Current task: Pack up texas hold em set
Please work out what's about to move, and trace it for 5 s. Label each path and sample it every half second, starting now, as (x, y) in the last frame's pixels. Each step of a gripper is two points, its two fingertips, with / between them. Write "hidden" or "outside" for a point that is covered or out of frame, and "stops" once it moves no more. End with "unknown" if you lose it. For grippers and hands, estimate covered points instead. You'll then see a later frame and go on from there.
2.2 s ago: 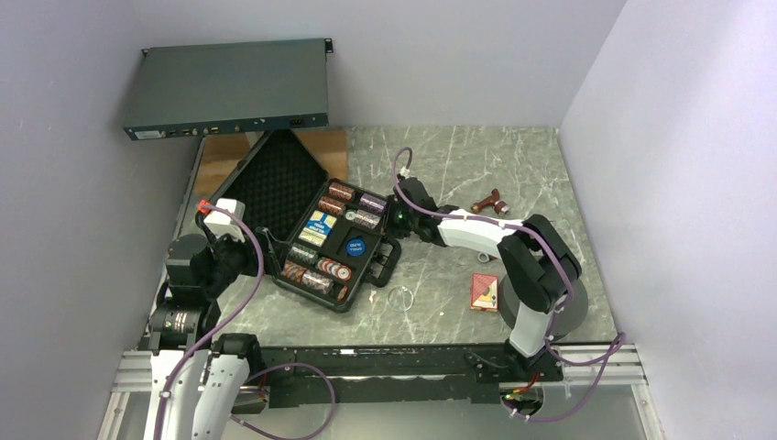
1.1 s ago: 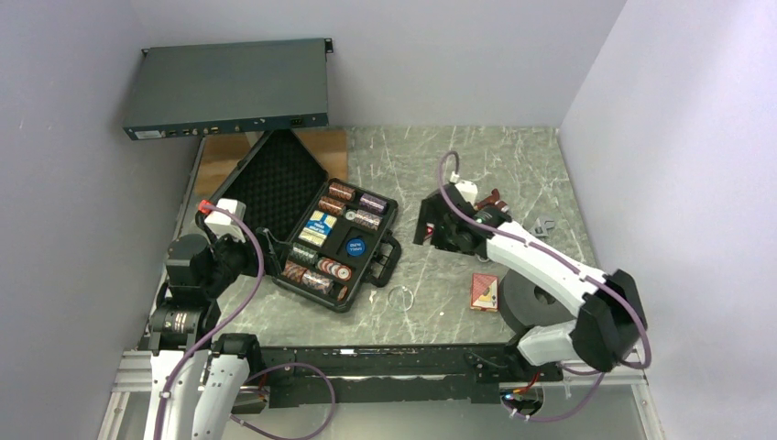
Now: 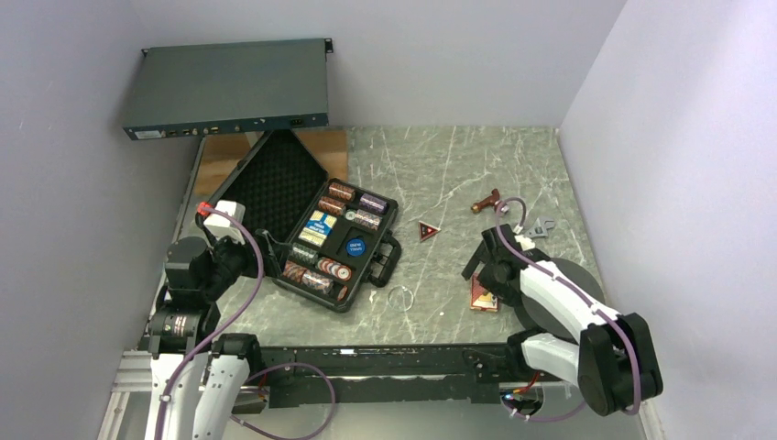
red playing card box: (484, 292) (474, 288) (456, 268) (452, 265) (452, 265) (452, 265) (452, 265) (452, 265) (450, 262) (445, 248) (438, 238)
robot's right gripper: (469, 278)/(499, 297) (469, 278)/(485, 287) (449, 256)/(466, 265) (441, 250)/(470, 261) (440, 254)/(471, 261) (437, 260)/(471, 264) (437, 266)/(468, 268) (435, 263)/(466, 264) (441, 266)/(465, 267) (436, 249)/(460, 251) (425, 234)/(449, 237)

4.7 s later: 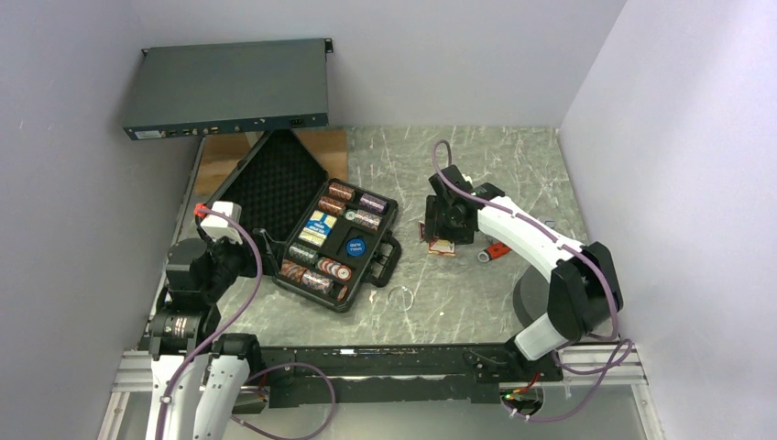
red playing card box: (442, 242) (430, 233) (412, 225) (388, 226) (366, 239) (357, 239) (354, 242) stops
robot's right gripper: (430, 239)/(454, 242) (422, 231)/(445, 235) (400, 219)/(424, 226) (379, 219)/(403, 229) (357, 233)/(379, 243) (346, 231)/(368, 242) (345, 236)/(366, 247) (344, 238)/(365, 249) stops

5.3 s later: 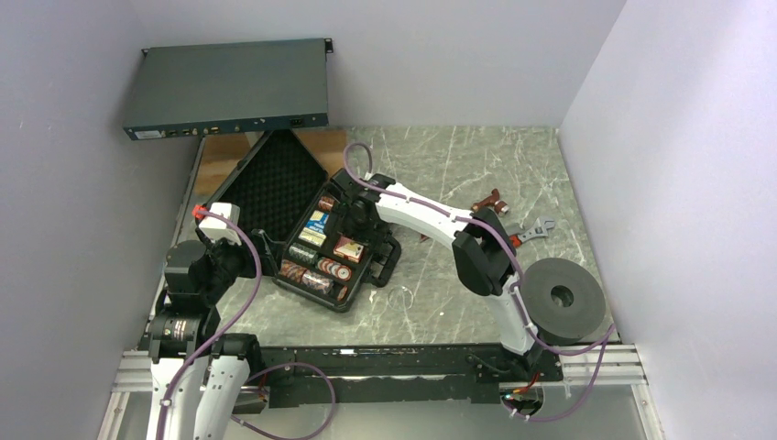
robot's right gripper: (334, 240)/(366, 253) (346, 241)/(381, 247) (349, 233)/(366, 233) (333, 224)/(333, 224) (336, 236)/(337, 236) (339, 240)/(339, 240) (346, 244)/(347, 244) (348, 244)/(357, 243) (355, 238)/(364, 238) (357, 236)/(382, 233) (397, 239)/(433, 235)

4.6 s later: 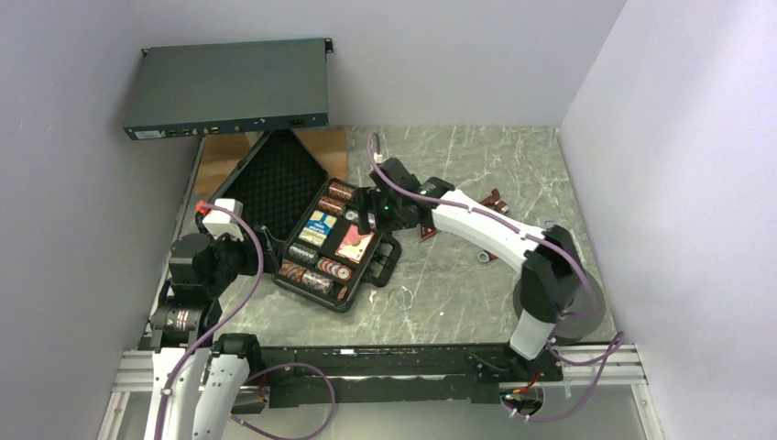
robot's left gripper: (249, 240)/(285, 243) (250, 238)/(285, 239) (273, 237)/(305, 238) (324, 251)/(354, 265) (377, 275)/(405, 298) (385, 287)/(413, 308) (385, 293)/(412, 313) (384, 291)/(411, 311) (388, 291)/(412, 308) (394, 293)/(411, 305) (394, 293)/(412, 306)
robot's right gripper: (361, 231)/(392, 226) (405, 243)/(440, 238) (422, 234)/(458, 233) (432, 235)/(468, 237) (453, 225)/(489, 233) (474, 211)/(510, 226) (468, 215)/(504, 228) (465, 216)/(500, 230) stops

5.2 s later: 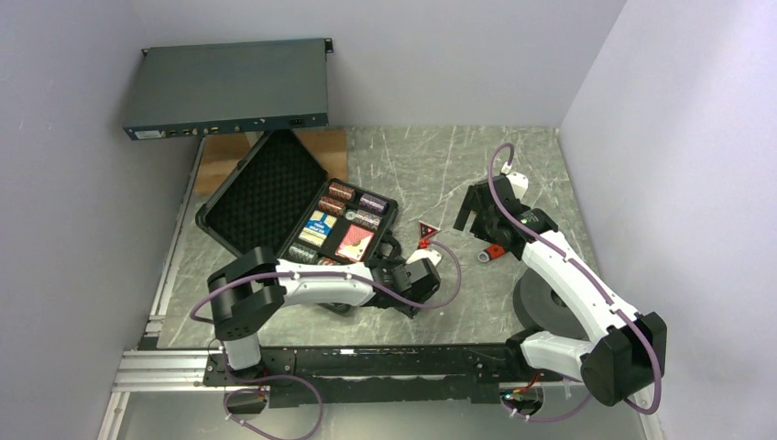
robot's left gripper: (395, 291)/(413, 305) (388, 281)/(407, 294) (358, 251)/(380, 259) (322, 229)/(344, 233) (306, 222)/(328, 225) (305, 226)/(326, 229) (303, 224)/(329, 227) (298, 218)/(332, 223) (274, 222)/(311, 226) (249, 244)/(288, 249) (244, 243)/(284, 247)
robot's right gripper: (463, 222)/(498, 235) (463, 224)/(498, 237) (463, 225)/(498, 238) (460, 227)/(495, 240) (460, 229)/(495, 242) (461, 230)/(495, 243) (460, 230)/(495, 243) (460, 231)/(494, 243) (447, 233)/(480, 244) (405, 247)/(439, 245) (392, 240)/(423, 232)

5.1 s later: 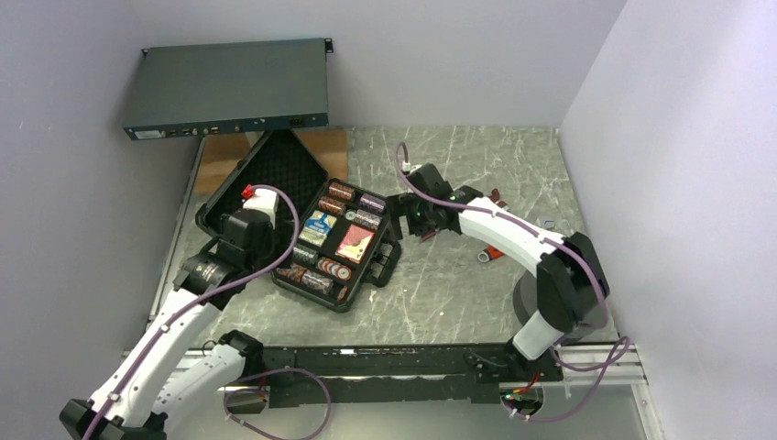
red and black triangular marker: (427, 230) (427, 230) (427, 230) (427, 230) (427, 230) (427, 230) (427, 229) (428, 228) (428, 226) (422, 217) (413, 205)
robot's right gripper: (393, 235)/(425, 228) (412, 237)/(443, 230) (417, 237)/(447, 231) (417, 233)/(443, 228) (418, 233)/(442, 228) (418, 233)/(442, 228) (420, 232)/(440, 229) (421, 231)/(441, 228) (422, 227)/(443, 225) (423, 214)/(445, 215) (412, 202)/(432, 205)

